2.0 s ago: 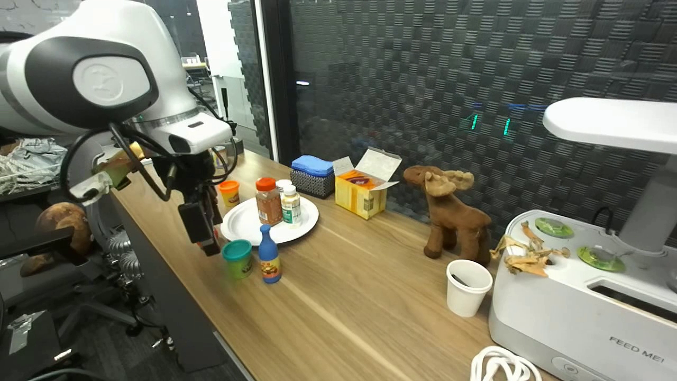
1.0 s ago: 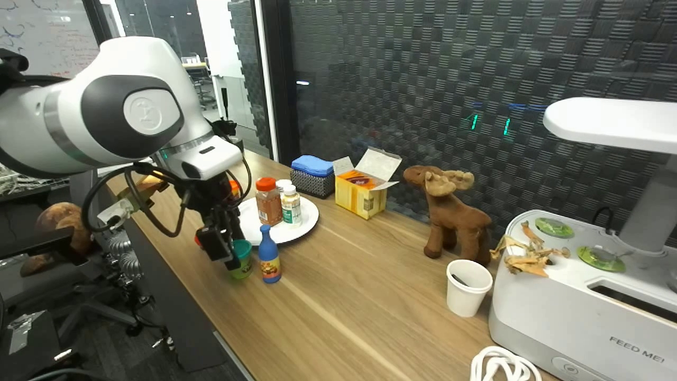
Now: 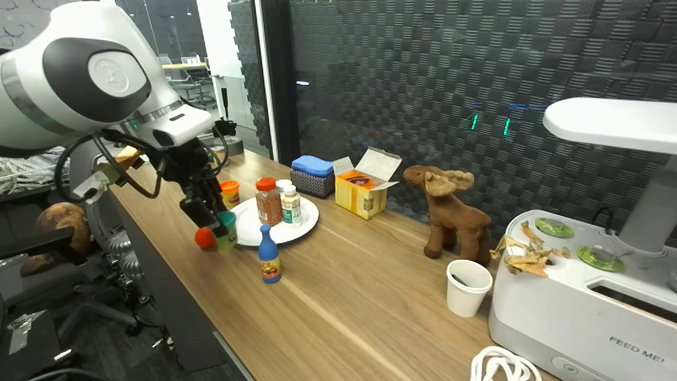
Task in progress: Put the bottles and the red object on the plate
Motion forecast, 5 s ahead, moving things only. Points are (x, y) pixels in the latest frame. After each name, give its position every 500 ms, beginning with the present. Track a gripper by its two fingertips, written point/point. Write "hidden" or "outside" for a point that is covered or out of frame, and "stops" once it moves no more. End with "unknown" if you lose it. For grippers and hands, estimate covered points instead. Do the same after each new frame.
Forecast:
green tub with teal lid: (224, 231) (211, 220) (214, 201) (226, 197) (241, 201) (244, 206) stops
gripper: (223, 233)/(225, 219) (210, 221)/(212, 208) (212, 204)/(212, 192) (226, 198)/(224, 188) (241, 202)/(238, 192) (243, 205)/(239, 195) (238, 204)/(231, 188) (220, 187)/(214, 171) (207, 180)/(208, 167) (213, 178)/(215, 166) (225, 193)/(230, 181)

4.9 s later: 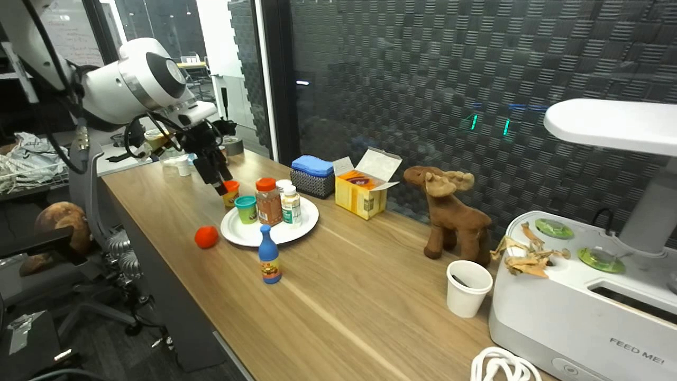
gripper: (225, 192)/(229, 179) (220, 197)/(227, 184) (222, 195)/(227, 182) (227, 193)/(228, 189) (224, 182)/(224, 179) (220, 182)/(225, 171) (232, 183)/(239, 170) (245, 188)/(252, 175) (248, 185)/(254, 175) (242, 188)/(249, 176) (238, 193)/(245, 182)

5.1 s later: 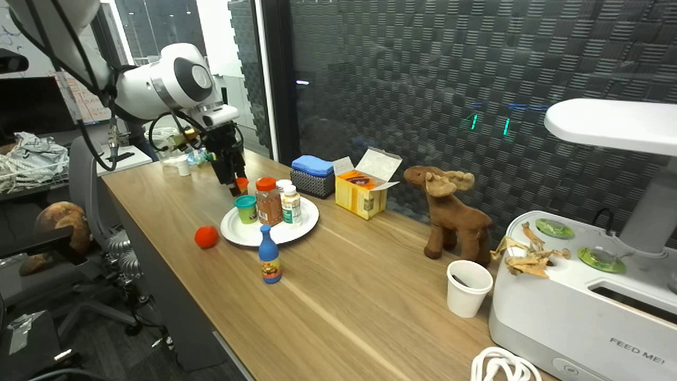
yellow tub with orange lid: (239, 188) (237, 188) (236, 173) (230, 183) (225, 194) (221, 204) (237, 209) (242, 217) stops
gripper: (238, 194)/(245, 183) (238, 193)/(242, 187) (237, 175)/(241, 170) (219, 159)/(222, 157) (213, 194)/(214, 188) (228, 205)/(226, 197) (244, 210)/(241, 201) (248, 219)/(244, 210) (249, 218)/(243, 203) (250, 211)/(244, 193) (259, 210)/(254, 194)

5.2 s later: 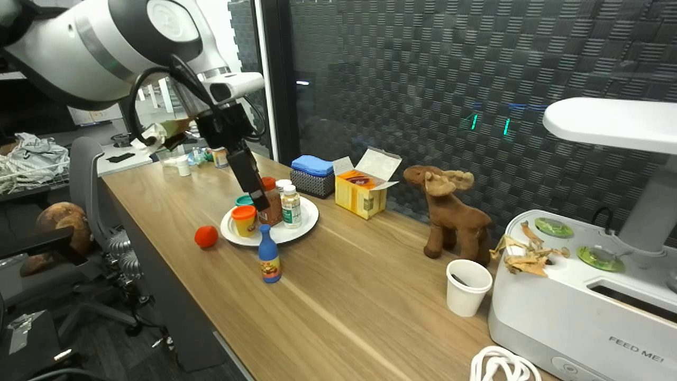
blue toy bottle: (270, 256) (270, 256) (270, 256) (270, 256) (270, 256) (269, 256) (255, 260) (257, 270) stops
gripper: (265, 207)/(261, 193) (273, 211)/(271, 195) (268, 231)/(269, 209) (262, 241)/(266, 217) (266, 243)/(271, 223) (274, 237)/(275, 231) (275, 234)/(276, 232) (278, 239)/(281, 226) (272, 248)/(279, 222) (260, 261)/(271, 234) (251, 265)/(264, 241)

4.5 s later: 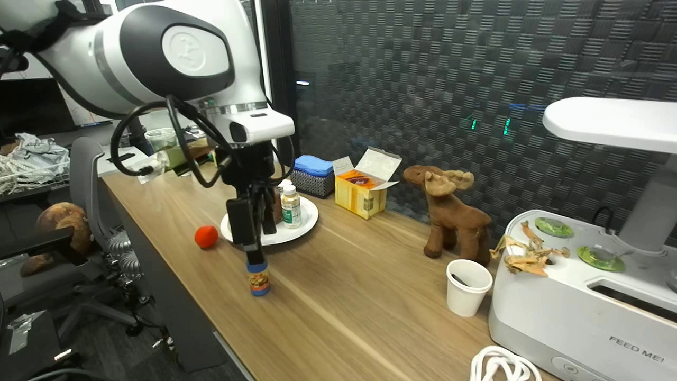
blue toy bottle: (257, 270) (255, 271) (254, 273) (253, 245) (255, 208) (262, 203) (271, 211) (276, 214) stops
gripper: (259, 261)/(270, 234) (251, 265)/(263, 242) (252, 257)/(256, 250) (250, 229)/(254, 224) (251, 189)/(252, 184) (259, 191)/(259, 187) (270, 200)/(270, 196) (272, 205)/(273, 198) (273, 206)/(274, 188) (270, 186)/(271, 166) (235, 199)/(238, 178)

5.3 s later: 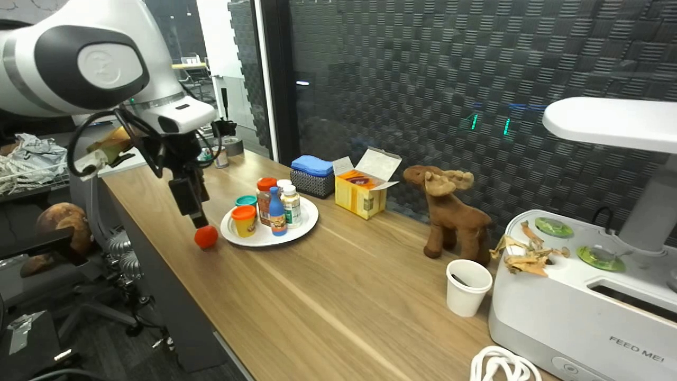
green tub with teal lid: (246, 210) (246, 210) (246, 210) (246, 210) (246, 210) (246, 210) (251, 211) (251, 211) (258, 208) stops
yellow tub with orange lid: (244, 221) (244, 221) (244, 221) (244, 221) (244, 221) (244, 221) (253, 222) (253, 222) (265, 215) (272, 213) (270, 215)
blue toy bottle: (277, 214) (277, 214) (277, 214) (277, 214) (277, 214) (277, 214) (286, 213) stops
red toy tomato: (206, 237) (206, 237) (206, 237) (206, 237) (206, 237) (206, 239) (213, 236) (225, 229) (243, 216) (252, 217) (242, 222)
spice jar with red lid: (269, 202) (269, 202) (269, 202) (269, 202) (269, 202) (269, 202) (273, 202) (273, 202) (280, 198) stops
white pill bottle: (285, 197) (285, 197) (285, 197) (285, 197) (285, 197) (285, 197) (287, 196) (287, 196) (275, 194) stops
gripper: (203, 224)/(204, 201) (166, 236)/(160, 215) (185, 229)/(174, 210) (207, 230)/(197, 212) (215, 248)/(207, 229) (219, 247)/(216, 236) (226, 245)/(226, 235) (235, 242)/(235, 232) (257, 223)/(254, 213) (270, 224)/(265, 214) (254, 231)/(249, 219)

